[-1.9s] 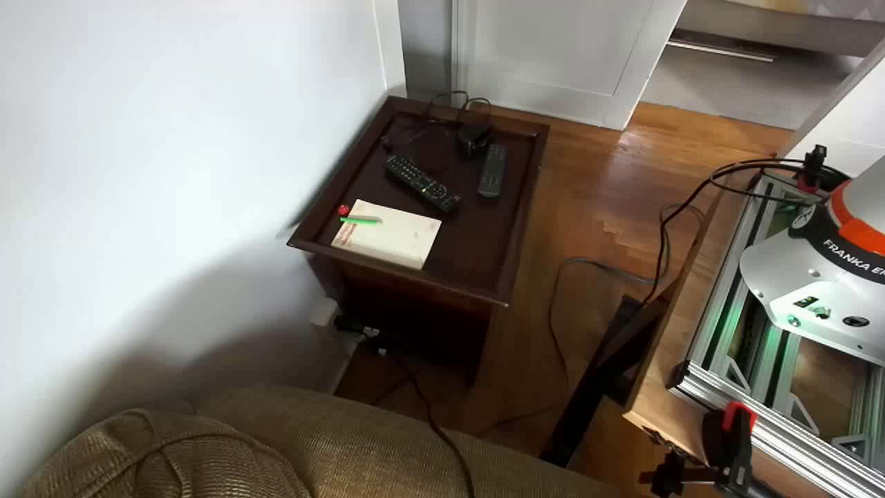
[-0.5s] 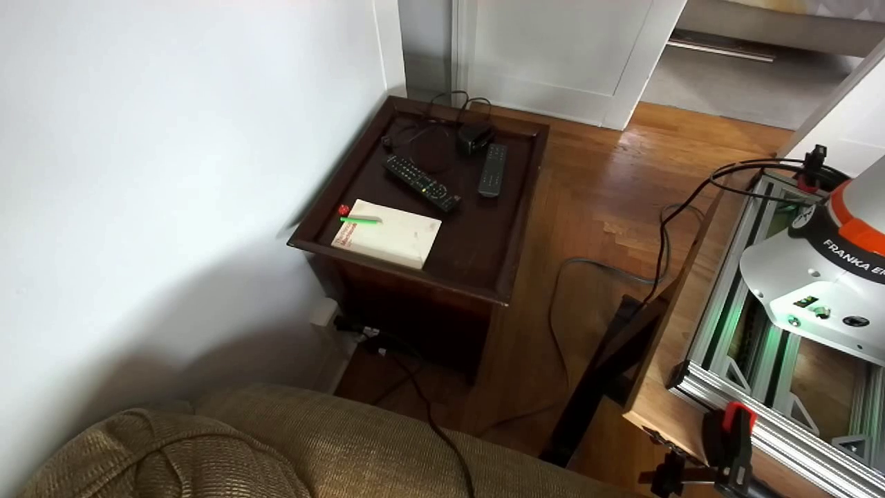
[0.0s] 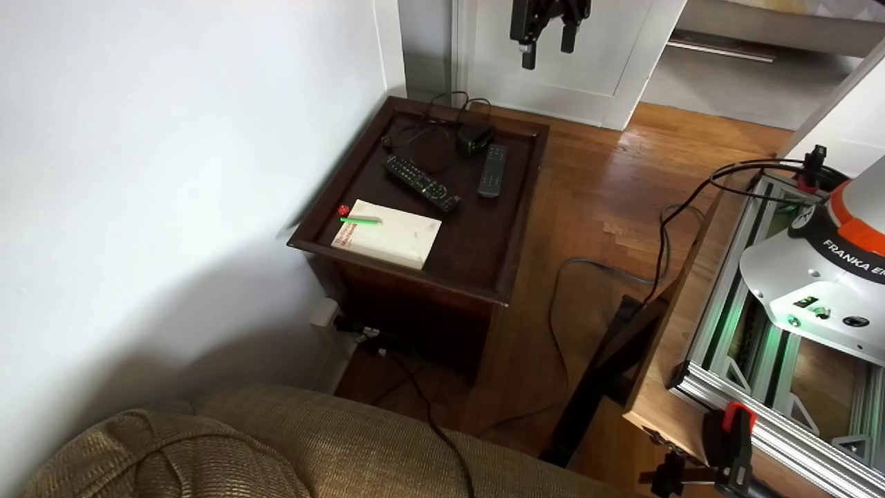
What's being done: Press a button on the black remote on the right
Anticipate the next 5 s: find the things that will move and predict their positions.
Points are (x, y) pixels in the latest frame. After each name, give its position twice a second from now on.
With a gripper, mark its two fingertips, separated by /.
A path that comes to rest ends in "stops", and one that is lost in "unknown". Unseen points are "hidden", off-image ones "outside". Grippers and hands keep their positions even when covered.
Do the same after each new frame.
gripper: (565, 52)/(530, 69) (532, 89)/(495, 99) (530, 97)/(493, 109) (521, 108)/(483, 119) (502, 145)/(481, 151) (489, 159)/(489, 159) (489, 166)/(489, 166) stops

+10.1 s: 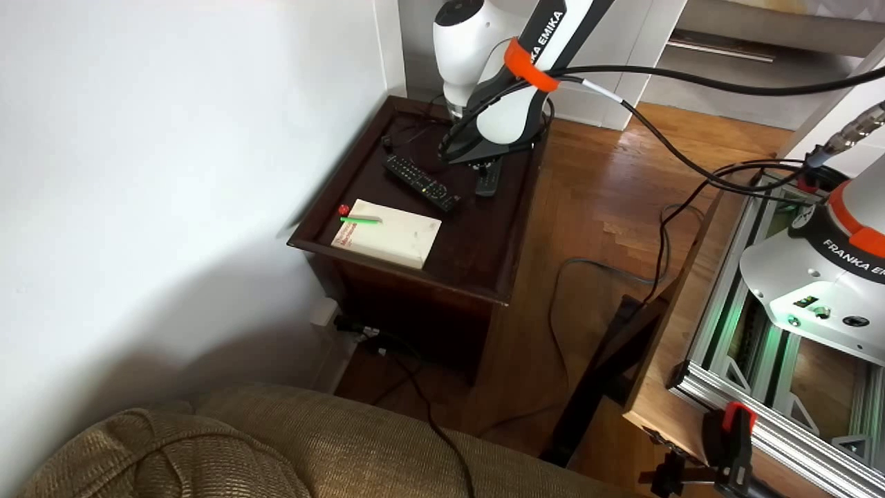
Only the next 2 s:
gripper: (483, 172)/(482, 172) (483, 169)/(483, 169) (490, 153)/(489, 153) (522, 128)/(500, 140) (541, 103)/(510, 129)

